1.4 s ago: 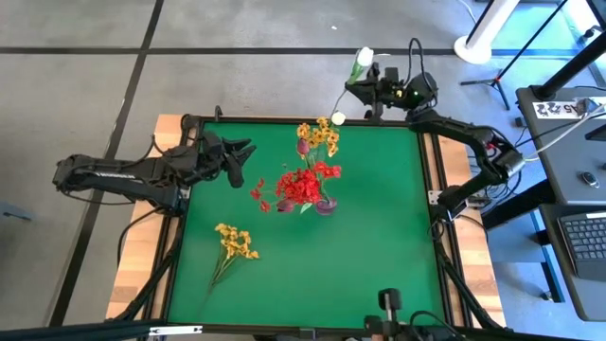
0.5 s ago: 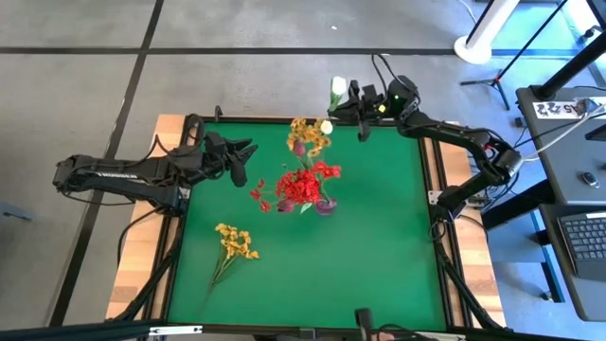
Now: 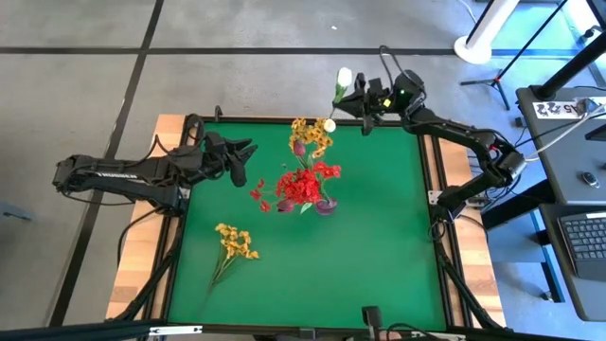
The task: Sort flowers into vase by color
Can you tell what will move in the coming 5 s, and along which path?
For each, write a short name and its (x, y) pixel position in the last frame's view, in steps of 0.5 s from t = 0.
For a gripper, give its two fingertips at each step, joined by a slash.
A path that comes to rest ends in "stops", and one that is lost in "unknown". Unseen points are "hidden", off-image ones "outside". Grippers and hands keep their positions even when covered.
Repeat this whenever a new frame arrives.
white tulip with green leaves: (341, 91) (338, 99) (335, 107) (331, 115) (333, 109) (335, 103) stops
robot's left gripper: (253, 141)/(257, 146) (252, 141)/(257, 146) (252, 141)/(257, 146) (252, 141)/(257, 146) (252, 140)/(256, 146) (239, 130)/(245, 133) (236, 166)/(242, 169) (232, 189)/(238, 192) (235, 213)/(241, 217) (212, 244)/(219, 249) (203, 267)/(210, 270)
robot's right gripper: (332, 106)/(332, 105) (331, 103)/(331, 103) (330, 115)/(330, 115) (330, 122)/(330, 113) (343, 112)/(347, 99) (353, 103)/(358, 89) (355, 98)/(359, 85) (354, 103)/(357, 90) (353, 109)/(356, 97) stops

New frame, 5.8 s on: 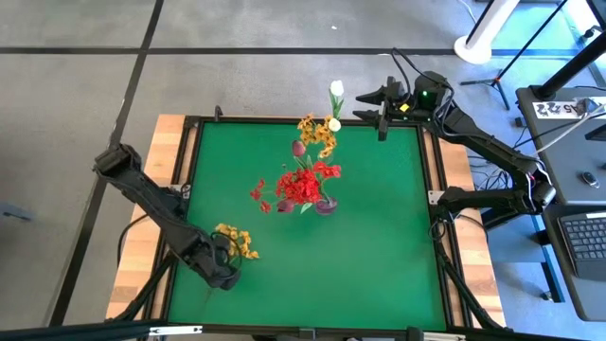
yellow flower bunch: (232, 251) (229, 250) (229, 227) (228, 168) (236, 109) (270, 69) (297, 73) (306, 86) (312, 88) (334, 81) (356, 74)
robot's left gripper: (209, 275)/(222, 283) (207, 269)/(223, 278) (222, 257)/(223, 258) (232, 184)/(233, 184) (269, 137)/(269, 137) (290, 75)/(290, 76) (314, 95)/(314, 95) (321, 106)/(321, 106) (324, 111)/(324, 113) (295, 92)/(298, 104) (264, 108)/(269, 121)
robot's right gripper: (353, 112)/(356, 99) (353, 112)/(356, 99) (353, 110)/(356, 98) (353, 110)/(357, 97) (353, 110)/(357, 97) (353, 110)/(356, 96) (344, 104)/(345, 91) (326, 117)/(324, 103) (322, 122)/(321, 117) (344, 98)/(344, 97) (365, 92)/(365, 91)

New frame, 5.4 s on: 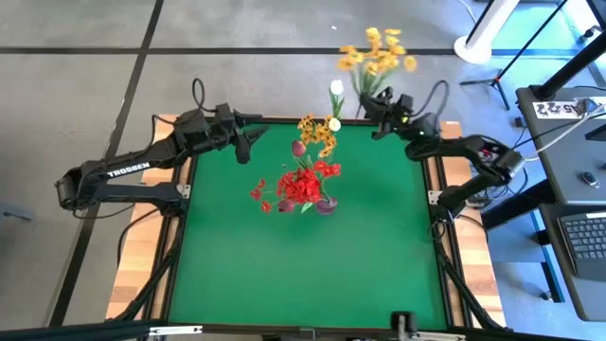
yellow flower bunch: (374, 68) (343, 80) (330, 90) (322, 103) (321, 107) (329, 108) (333, 113) (335, 119) stops
yellow flower bunch: (317, 135) (317, 135) (317, 135) (315, 135) (315, 136) (325, 142) stops
robot's left gripper: (262, 117)/(268, 128) (263, 119)/(268, 130) (263, 120)/(268, 131) (263, 120)/(268, 131) (263, 122)/(268, 132) (263, 123)/(268, 134) (262, 122)/(268, 133) (260, 126)/(265, 136) (260, 144)/(262, 155) (250, 156)/(251, 168) (249, 161)/(248, 174)
robot's right gripper: (362, 96)/(362, 96) (336, 108)/(336, 107) (329, 116)/(329, 116) (325, 128)/(326, 126) (325, 131)/(325, 129) (333, 132)/(333, 129) (340, 136)/(341, 131) (352, 143)/(356, 128) (366, 147)/(369, 135) (391, 150)/(393, 143) (390, 165)/(390, 159)

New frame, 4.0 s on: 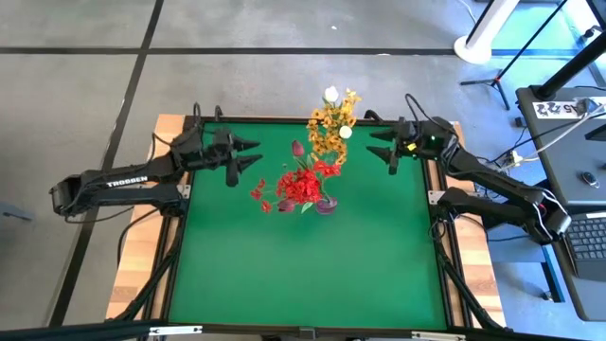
robot's left gripper: (260, 144)/(262, 155) (250, 156)/(251, 168) (249, 161)/(248, 174) (251, 182)/(250, 195) (243, 184)/(241, 197) stops
robot's right gripper: (366, 147)/(369, 135) (391, 150)/(393, 143) (390, 165)/(390, 159) (386, 179)/(386, 172) (386, 183)/(386, 176) (384, 170)/(386, 164) stops

